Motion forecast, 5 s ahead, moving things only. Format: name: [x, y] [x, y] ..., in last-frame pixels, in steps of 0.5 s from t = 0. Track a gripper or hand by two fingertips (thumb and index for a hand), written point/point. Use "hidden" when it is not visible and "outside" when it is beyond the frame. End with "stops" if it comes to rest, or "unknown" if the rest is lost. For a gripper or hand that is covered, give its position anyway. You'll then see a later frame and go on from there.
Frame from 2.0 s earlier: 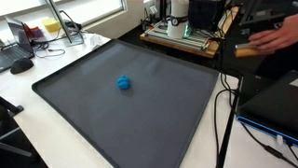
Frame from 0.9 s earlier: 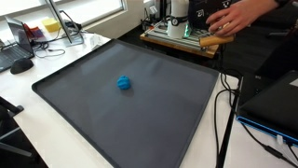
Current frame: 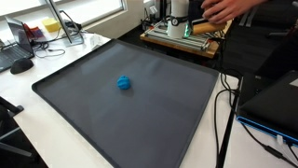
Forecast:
wooden hand roller: [209, 21] [208, 18] [206, 16] [199, 18] [191, 20] [175, 21] [155, 22] [151, 26] [151, 40] [136, 53] [126, 64]
white VR controller: hidden hidden hidden hidden hidden hidden hidden hidden [296, 4] [285, 17] [275, 26]
human hand: [212, 4]/[202, 7] [212, 2]/[202, 7] [211, 1]/[202, 8] outside outside outside outside outside [290, 6]/[282, 10] [278, 16]/[268, 27] [271, 23]/[259, 36]
gripper: outside outside outside outside outside outside outside outside [153, 3]/[166, 8] [136, 22]/[147, 30] [127, 39]/[137, 47]

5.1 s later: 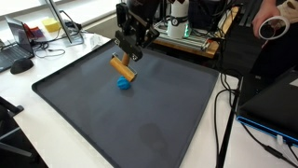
wooden hand roller: [124, 67] [123, 72] [122, 75] [123, 77] [123, 79] [123, 88] [118, 86] [116, 82] [114, 80] [111, 76] [107, 73]
white VR controller: [273, 28] [279, 31] [281, 32] hidden hidden hidden hidden hidden hidden hidden hidden
human hand: [269, 25]/[258, 38] [273, 27]/[261, 40] [275, 28]/[263, 41] outside outside outside outside outside outside outside outside
gripper: [125, 42]/[134, 51] [123, 51]/[132, 59] [125, 55]/[133, 63] [124, 56]/[133, 65] [126, 60]/[135, 68] [125, 71]/[134, 78] [118, 68]/[127, 75] [109, 62]/[118, 68] [102, 58]/[111, 63] [95, 53]/[104, 56] [87, 48]/[94, 50]

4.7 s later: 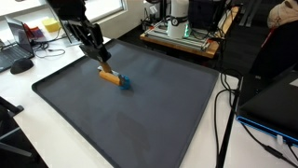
wooden hand roller: [109, 75] [105, 72] [105, 69] [105, 65] [105, 62] [94, 65] [89, 63] [97, 56] [104, 54] [105, 60] [107, 64]
gripper: [93, 51]/[101, 54] [86, 48]/[93, 50] [89, 49]/[96, 51] [95, 43]/[100, 43] [84, 42]/[87, 41] [75, 48]/[78, 46] [71, 43]/[73, 41] [82, 35]/[85, 32] [92, 32]/[94, 28] [96, 40]/[99, 38] [100, 42]/[104, 41]

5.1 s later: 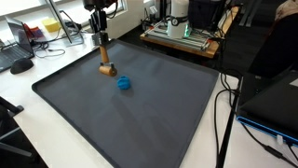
wooden hand roller: [107, 64] [102, 67] [102, 68] [107, 66] [120, 63] [133, 60] [133, 58] [133, 63] [130, 67] [131, 70] [127, 71]
gripper: [100, 42]/[104, 41] [97, 46]/[101, 46] [102, 45]/[107, 47] [107, 41]/[114, 44] [118, 32]/[127, 35] [137, 31]/[148, 36] [141, 30]/[151, 36] [140, 37]/[151, 43] [136, 42]/[146, 48] [132, 45]/[144, 50] [122, 46]/[134, 50]

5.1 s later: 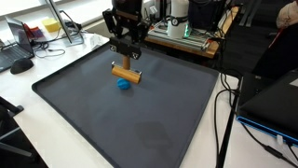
wooden hand roller: [126, 71] [119, 70] [117, 69] [119, 72] [120, 75] [120, 76] [120, 76] [120, 76] [120, 76] [120, 75] [121, 73]
gripper: [120, 46]/[132, 50] [108, 45]/[119, 48] [104, 45]/[114, 47] [107, 51]/[117, 52] [109, 55]/[118, 56] [109, 56]/[118, 57] [109, 56]/[118, 58] [108, 56]/[117, 57] [108, 56]/[117, 57] stops

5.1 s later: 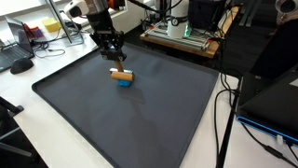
wooden hand roller: [122, 73] [123, 72] [124, 71] [126, 70] [130, 67] [130, 66] [125, 63] [120, 60] [114, 56] [105, 56] [96, 58]
white VR controller: [287, 5] [291, 6] [293, 5] [293, 6] [293, 5] hidden hidden hidden hidden hidden hidden
gripper: [110, 55]/[119, 55] [112, 54]/[120, 55] [113, 54]/[122, 54] [115, 54]/[123, 54] [120, 53]/[128, 53] [119, 52]/[127, 52] [113, 46]/[120, 47] [106, 36]/[114, 36] [103, 31]/[108, 32] [96, 29]/[96, 31] [90, 30]/[88, 34]

